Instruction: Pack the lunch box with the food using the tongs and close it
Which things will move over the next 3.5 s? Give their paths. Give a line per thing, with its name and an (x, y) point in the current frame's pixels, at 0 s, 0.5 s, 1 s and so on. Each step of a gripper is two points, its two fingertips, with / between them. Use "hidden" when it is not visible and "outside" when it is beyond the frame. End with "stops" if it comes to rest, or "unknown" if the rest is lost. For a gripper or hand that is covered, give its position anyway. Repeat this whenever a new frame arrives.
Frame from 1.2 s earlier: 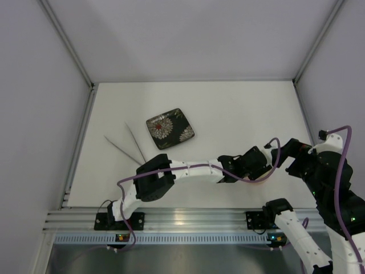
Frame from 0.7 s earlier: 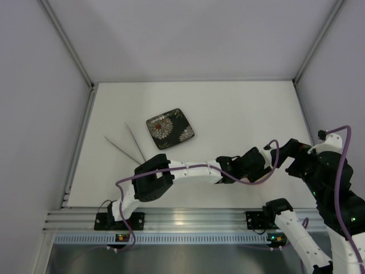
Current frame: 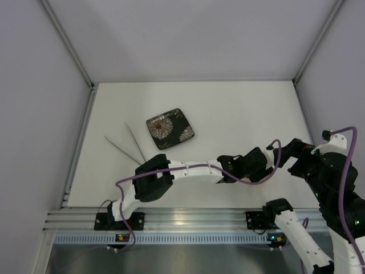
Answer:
robot's left gripper: (253, 162)/(261, 174) (256, 163)/(263, 174) (256, 162)/(264, 174) (257, 162)/(265, 174) (256, 162)/(264, 174) (253, 163)/(261, 175) (250, 154)/(260, 165) (225, 135)/(238, 144)

